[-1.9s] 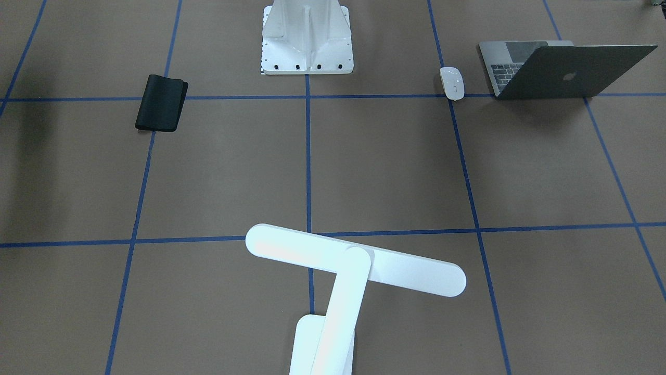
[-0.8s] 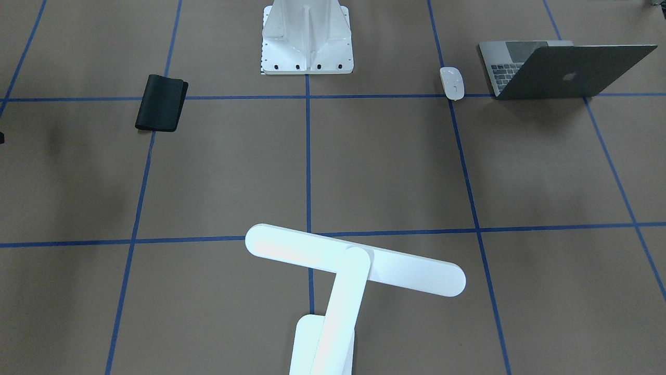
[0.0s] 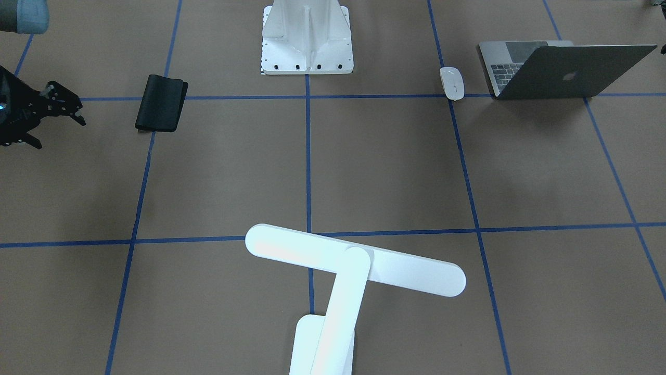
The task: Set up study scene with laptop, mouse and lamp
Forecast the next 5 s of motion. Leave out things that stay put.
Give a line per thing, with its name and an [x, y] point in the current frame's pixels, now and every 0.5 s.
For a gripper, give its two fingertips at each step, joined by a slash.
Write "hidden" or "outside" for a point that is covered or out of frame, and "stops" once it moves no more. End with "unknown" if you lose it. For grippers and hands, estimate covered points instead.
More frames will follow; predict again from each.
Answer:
robot's left gripper: outside/[663, 53] outside/[640, 34] [643, 73]/[615, 43] [618, 79]/[595, 46] [598, 80]/[580, 46] [583, 81]/[568, 47] [576, 76]/[563, 41] [571, 74]/[563, 39] [567, 72]/[564, 39] [568, 64]/[567, 40] [568, 54]/[567, 46]
robot's right gripper: [81, 123]/[40, 145] [118, 113]/[83, 136] [126, 109]/[90, 129] stops

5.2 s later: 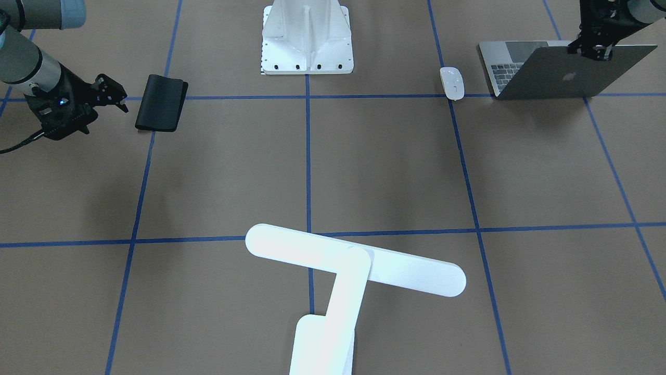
grey laptop: [558, 69] [559, 68] [560, 67] [561, 67] [561, 67] [561, 67] [564, 66] [566, 67] [567, 71] [567, 85] [566, 106]
robot's left gripper: [570, 53]/[570, 47] [576, 51]/[575, 48] [576, 57]/[575, 42] [576, 56]/[575, 41] [576, 54]/[575, 44] [576, 51]/[576, 48] [579, 50]/[578, 47] [592, 47]/[592, 46] [598, 56]/[597, 54] [607, 67]/[606, 65] [618, 96]/[617, 94]

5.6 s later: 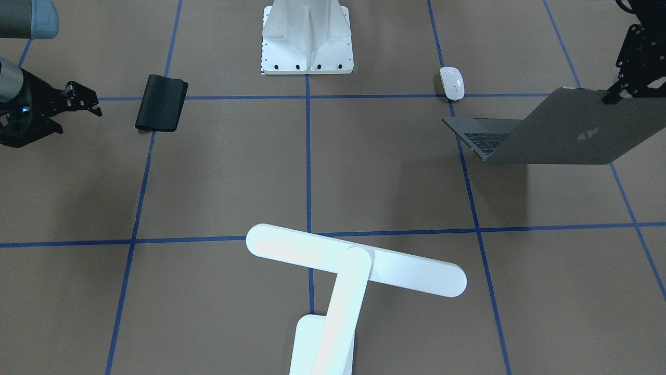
grey laptop: [565, 129] [513, 153] [471, 171] [448, 177] [429, 185] [426, 202] [420, 204] [414, 205] [407, 208] [400, 210] [396, 210]
robot's left gripper: [591, 104]/[590, 102] [506, 116]/[505, 114] [478, 152]/[477, 150] [438, 159]/[438, 157] [425, 168]/[424, 165] [418, 187]/[417, 185] [402, 187]/[402, 185] [408, 196]/[407, 193] [400, 207]/[400, 205] [387, 210]/[386, 208] [389, 210]/[388, 207]
robot's right gripper: [98, 113]/[62, 129] [96, 110]/[60, 125] [95, 107]/[60, 122] [94, 107]/[60, 122] [93, 107]/[58, 122] [92, 108]/[58, 122] [90, 110]/[56, 124] [90, 111]/[55, 126] [88, 113]/[54, 127] [85, 116]/[51, 129] [84, 117]/[50, 130]

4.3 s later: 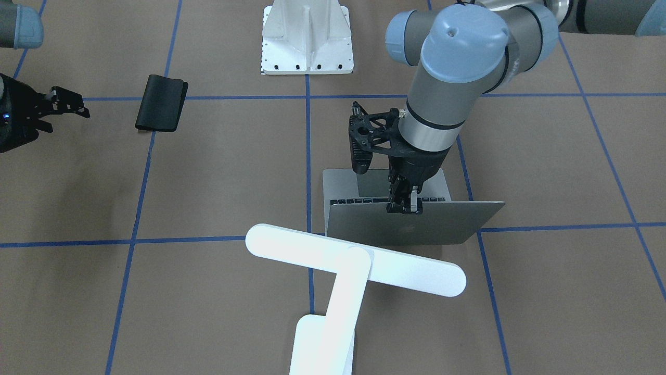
robot's left gripper: [389, 211]/[389, 209] [388, 210]/[388, 207] [393, 215]/[389, 192] [435, 202]/[422, 173] [481, 152]/[449, 126] [510, 140]/[467, 120] [529, 141]/[486, 123] [530, 149]/[490, 129] [532, 150]/[492, 130] stops
robot's right gripper: [86, 115]/[52, 128] [84, 117]/[50, 130] [84, 117]/[49, 130] [86, 115]/[52, 129] [118, 111]/[89, 123] [153, 113]/[123, 124] [153, 112]/[124, 120] [145, 103]/[117, 111] [153, 105]/[125, 112] [156, 109]/[128, 115] [155, 108]/[137, 113]

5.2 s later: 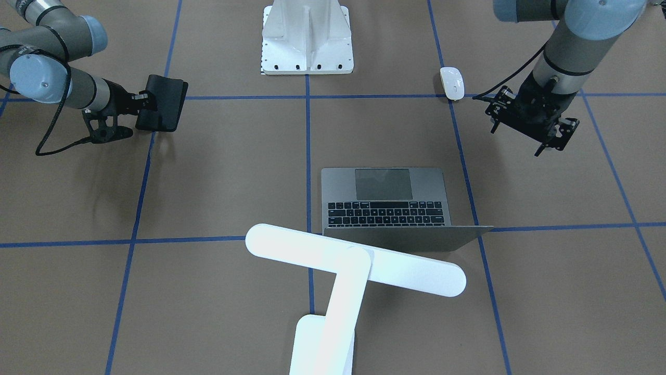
black mouse pad: [161, 103] [161, 103] [161, 103] [162, 104] [159, 112] [156, 120] [166, 141] [181, 160] [196, 178] [210, 194] [221, 204]
robot's left gripper: [534, 153]/[495, 132] [534, 153]/[495, 132] [534, 153]/[495, 132] [534, 153]/[495, 132] [537, 153]/[497, 132] [548, 147]/[507, 129] [555, 137]/[515, 133] [550, 122]/[517, 124] [524, 109]/[493, 113] [498, 98]/[467, 99] [486, 91]/[456, 91]
robot's right gripper: [155, 108]/[137, 112] [154, 107]/[136, 111] [150, 108]/[140, 110] [146, 110]/[144, 110] [141, 115]/[140, 115] [141, 120]/[140, 120] [153, 134]/[152, 134] [183, 164]/[182, 164] [202, 189]/[200, 189] [197, 180]/[195, 180] [199, 162]/[184, 167]

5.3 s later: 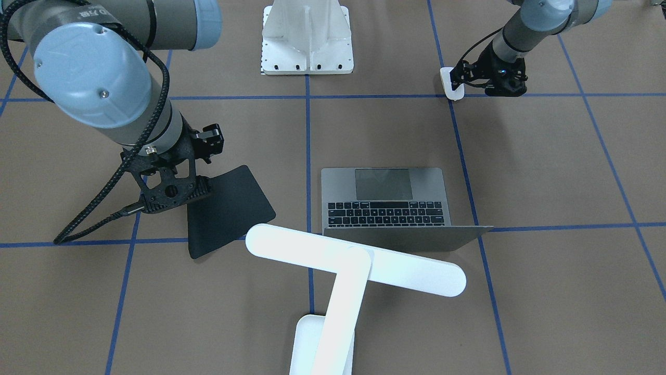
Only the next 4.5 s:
white computer mouse: [452, 83] [452, 83] [452, 83] [451, 83] [450, 83] [449, 83] [446, 81] [443, 80] [439, 83] [436, 85]
robot's left gripper: [481, 88]/[451, 87] [475, 85]/[445, 83] [469, 87]/[440, 86] [467, 88]/[440, 87] [463, 88]/[440, 87] [457, 85]/[435, 85] [454, 84]/[435, 84] [450, 80]/[431, 79] [443, 86]/[424, 84] [415, 110]/[394, 108]
robot's right gripper: [209, 158]/[172, 170] [211, 163]/[163, 182] [209, 161]/[161, 182] [208, 160]/[160, 181] [209, 158]/[161, 180] [208, 158]/[160, 180] [208, 157]/[160, 178] [206, 157]/[158, 178] [188, 148]/[137, 170] [154, 151]/[100, 171]

